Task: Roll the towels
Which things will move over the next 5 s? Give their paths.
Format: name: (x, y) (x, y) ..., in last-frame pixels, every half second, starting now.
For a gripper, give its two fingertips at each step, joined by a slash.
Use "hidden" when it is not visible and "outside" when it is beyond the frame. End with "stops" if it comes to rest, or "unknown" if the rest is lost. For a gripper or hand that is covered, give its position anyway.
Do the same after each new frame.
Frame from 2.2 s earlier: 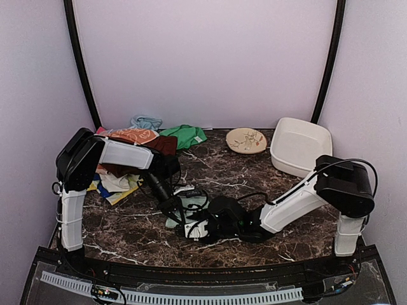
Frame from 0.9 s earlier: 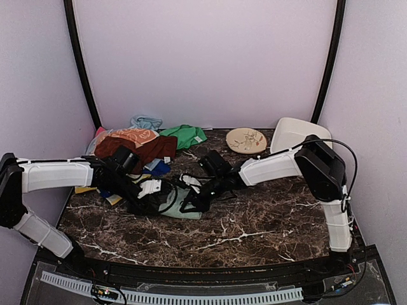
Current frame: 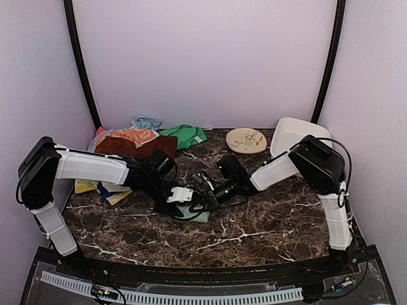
mint green towel: (190, 208) (191, 208) (195, 208) (186, 216) (186, 217) (187, 217) (186, 215) (184, 213) (184, 210) (185, 208) (189, 206)
robot's left gripper: (185, 205)/(182, 217) (185, 205)/(183, 217) (188, 208)/(187, 212) (179, 222)/(178, 225) (181, 224)/(181, 225) (181, 224)/(181, 224) (181, 223)/(181, 224) (167, 209)/(167, 214) (158, 196)/(157, 207) (178, 205)/(176, 219) (181, 203)/(179, 216)
robot's right gripper: (192, 211)/(192, 211) (193, 211)/(194, 211) (200, 208)/(202, 206) (227, 191)/(240, 175) (237, 193)/(254, 175) (201, 244)/(200, 222) (189, 231)/(187, 217) (188, 223)/(188, 217) (185, 215)/(186, 210) (188, 212)/(188, 209) (192, 210)/(192, 208)

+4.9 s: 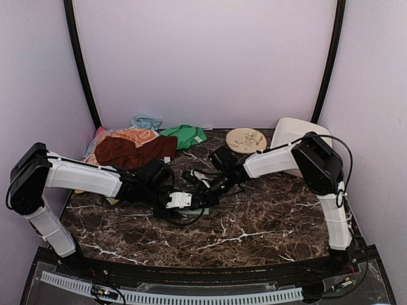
mint green towel: (189, 206) (189, 206) (192, 206) (196, 205) (198, 205) (200, 205) (199, 204) (197, 203) (190, 203) (187, 201) (190, 198)
robot's left gripper: (181, 202)/(180, 215) (182, 196)/(182, 210) (185, 204)/(185, 209) (188, 206)/(188, 209) (192, 207)/(192, 210) (193, 207)/(193, 210) (193, 207)/(193, 210) (191, 205)/(190, 210) (176, 199)/(175, 208) (140, 175)/(142, 183) (138, 166)/(141, 173)
robot's right gripper: (191, 210)/(192, 208) (191, 210)/(192, 208) (193, 209)/(193, 207) (220, 199)/(232, 185) (237, 181)/(254, 165) (216, 231)/(217, 208) (201, 219)/(200, 203) (198, 212)/(198, 200) (191, 209)/(191, 201) stops

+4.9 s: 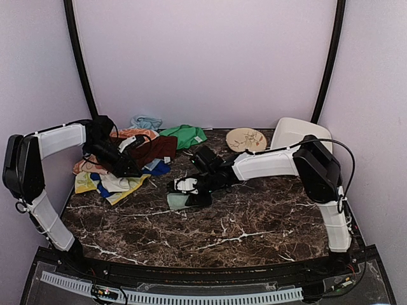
mint green towel: (186, 200) (202, 192) (218, 183) (256, 166) (293, 149) (292, 143) (291, 139) (288, 138) (285, 137) stops
robot's left gripper: (138, 168)/(141, 175) (137, 160)/(140, 168) (137, 154)/(140, 161) (138, 157)/(141, 163) (140, 160)/(143, 165) (140, 161)/(143, 166) (141, 163)/(144, 167) (141, 165)/(144, 169) (140, 165)/(144, 169) stops
robot's right gripper: (189, 210)/(188, 201) (190, 202)/(190, 201) (218, 180)/(219, 178) (284, 123)/(286, 122) (290, 144)/(292, 143) (293, 135)/(295, 135) (293, 128)/(295, 128) (288, 136)/(290, 137) (284, 134)/(286, 135) (284, 130)/(286, 132) (282, 127)/(289, 133)

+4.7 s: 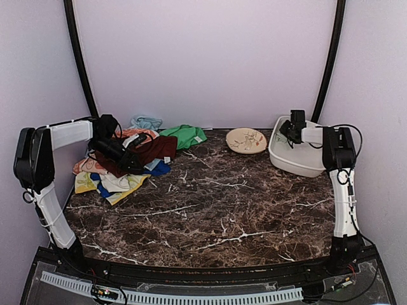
rust brown towel: (135, 154) (135, 154) (135, 154) (135, 154) (135, 154) (135, 154) (137, 154) (171, 168) (178, 197) (164, 193) (162, 192)
robot's left gripper: (140, 167)/(143, 171) (140, 168)/(143, 172) (139, 169)/(142, 173) (123, 151)/(130, 155) (103, 137)/(115, 142) (112, 149)/(118, 151) (122, 150)/(123, 150) (169, 152)/(169, 153) (159, 203)/(159, 204) (126, 191)/(128, 194) (122, 196)/(125, 205)
robot's right gripper: (283, 129)/(287, 131) (279, 130)/(294, 141) (286, 110)/(302, 122) (290, 104)/(300, 118) (250, 116)/(264, 124) (206, 156)/(225, 152) (210, 161)/(227, 156) (241, 144)/(258, 141) (260, 151)/(276, 149) (228, 159)/(243, 155) (183, 171)/(196, 167)

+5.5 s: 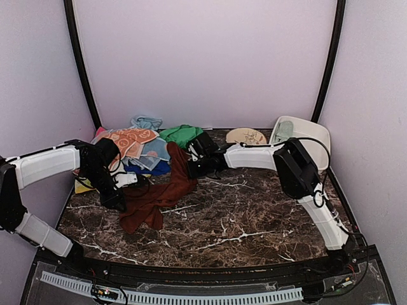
rust brown towel: (162, 192) (168, 195) (174, 194) (177, 192) (179, 189) (169, 190) (162, 188) (154, 187) (152, 186) (160, 177) (184, 151)
robot's left gripper: (124, 203)/(125, 210) (128, 211)/(130, 218) (137, 202)/(141, 212) (133, 211)/(135, 215) (125, 181)/(125, 182) (116, 172)/(117, 173) (110, 168)/(110, 168) (103, 163)/(103, 164) (102, 161)/(103, 162) (103, 153)/(103, 154) (94, 118)/(94, 119)
robot's right gripper: (191, 172)/(191, 172) (218, 164)/(218, 164) (226, 179)/(228, 179) (228, 175)/(232, 175) (231, 157)/(241, 156) (225, 163)/(237, 160) (233, 180)/(249, 170) (233, 187)/(240, 169) (231, 182)/(235, 172) (240, 158)/(240, 158) (279, 113)/(279, 113)

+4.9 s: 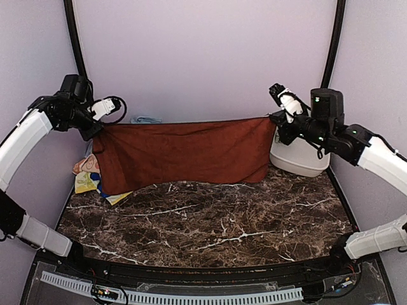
rust brown towel: (182, 154) (192, 154) (199, 208) (201, 203) (203, 203) (205, 204) (205, 204) (205, 201) (204, 188) (204, 172) (205, 183)
robot's left gripper: (99, 126)/(99, 127) (79, 123)/(80, 124) (118, 171)/(118, 172) (135, 167)/(135, 169) (130, 162)/(132, 174) (127, 167)/(130, 180) (127, 174)/(128, 180) (128, 175)/(128, 176) (116, 144)/(116, 145) (87, 131)/(87, 133) (81, 152)/(81, 154)
robot's right gripper: (270, 117)/(270, 117) (307, 113)/(307, 113) (290, 163)/(290, 163) (286, 168)/(286, 168) (285, 162)/(285, 162) (283, 163)/(283, 163) (283, 163)/(283, 163) (283, 163)/(283, 163) (296, 147)/(296, 147) (324, 140)/(324, 140) (331, 142)/(331, 142)

